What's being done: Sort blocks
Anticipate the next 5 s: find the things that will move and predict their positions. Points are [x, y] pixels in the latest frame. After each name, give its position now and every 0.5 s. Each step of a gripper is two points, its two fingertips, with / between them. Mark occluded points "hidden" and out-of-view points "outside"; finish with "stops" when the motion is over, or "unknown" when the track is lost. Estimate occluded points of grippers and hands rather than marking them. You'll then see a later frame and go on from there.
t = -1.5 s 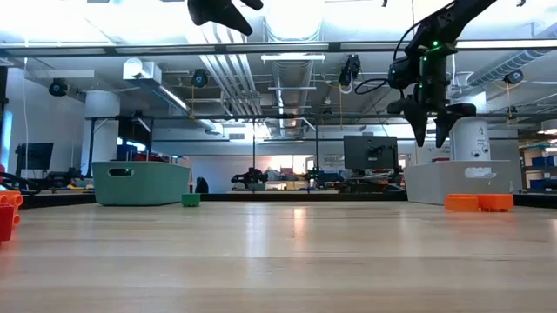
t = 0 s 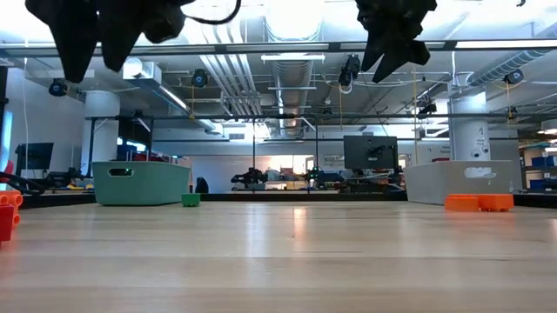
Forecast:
orange toy block: [4, 210] [4, 210] [4, 210] [4, 210] [4, 210] [5, 210] [7, 211] [9, 212] [10, 212] [69, 156] [128, 101]
left gripper: [75, 83]/[116, 71] [44, 123]/[87, 113] [12, 163]/[59, 154] [0, 182]/[46, 174] [0, 190]/[42, 182] [0, 207]/[41, 201] [0, 218]/[43, 212] [0, 228]/[44, 224] [0, 235]/[44, 232] [62, 172]/[96, 172] [123, 109]/[149, 111]

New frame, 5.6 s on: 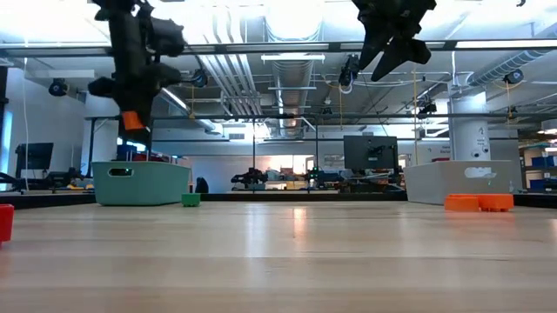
left gripper: [124, 129]/[145, 127] [124, 142]/[147, 143] outside outside outside outside outside outside [37, 54]/[76, 44] [64, 111]/[76, 111] [0, 163]/[17, 160]

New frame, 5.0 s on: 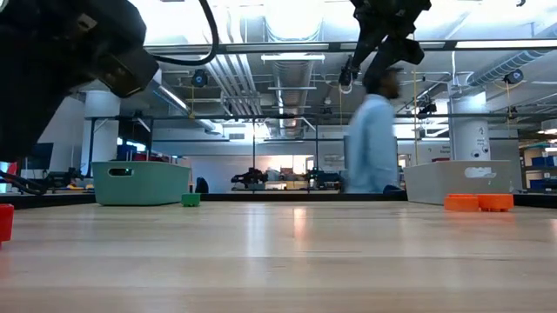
left gripper: [0, 163]/[17, 160] [0, 167]/[0, 160] [0, 173]/[0, 166] [0, 180]/[0, 172] [0, 183]/[0, 176] [0, 185]/[0, 177] [0, 185]/[0, 177] [0, 184]/[0, 177] outside outside outside

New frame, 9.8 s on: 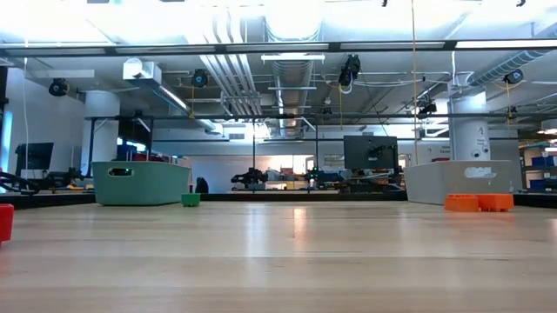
green toy block: hidden hidden hidden [332, 3] [415, 83] [440, 133] hidden hidden hidden hidden hidden
left gripper: outside outside outside outside [267, 0]/[265, 19] [268, 0]/[264, 21] [269, 2]/[261, 26] [265, 21]/[254, 44] [265, 15]/[256, 39] [267, 0]/[260, 27] [267, 0]/[260, 28]
right gripper: outside outside outside [320, 3]/[331, 10] [406, 88]/[418, 86] [434, 143]/[446, 140] [426, 145]/[439, 144] [418, 103]/[429, 105] [425, 85]/[433, 86] [443, 122]/[455, 118] [446, 171]/[465, 167]

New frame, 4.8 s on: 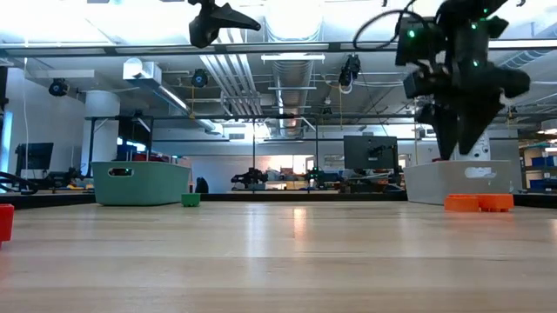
right gripper: [445, 160]/[464, 155] [448, 187]/[466, 186] [450, 208]/[467, 211] outside outside outside outside outside outside outside outside

